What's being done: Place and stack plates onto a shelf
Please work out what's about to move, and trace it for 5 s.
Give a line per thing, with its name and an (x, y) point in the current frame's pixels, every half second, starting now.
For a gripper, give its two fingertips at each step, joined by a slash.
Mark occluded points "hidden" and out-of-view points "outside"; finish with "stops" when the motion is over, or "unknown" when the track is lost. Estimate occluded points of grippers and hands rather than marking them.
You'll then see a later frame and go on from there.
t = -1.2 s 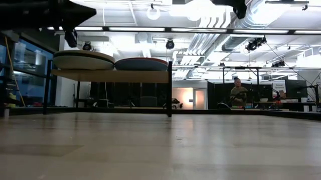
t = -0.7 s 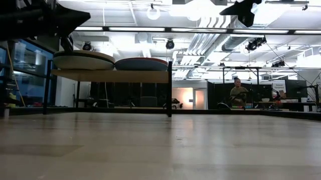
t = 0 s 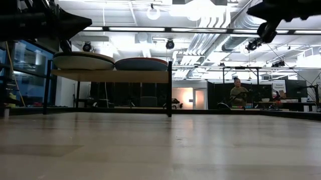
robot's left gripper: (93, 22)/(93, 22) (93, 23)/(93, 23) (94, 23)/(94, 23) (94, 26)/(94, 26) (94, 26)/(94, 26) (94, 26)/(94, 26) (87, 40)/(87, 40) stops
robot's right gripper: (248, 12)/(247, 13) (262, 7)/(262, 7) (270, 11)/(270, 11) (267, 34)/(267, 34) stops

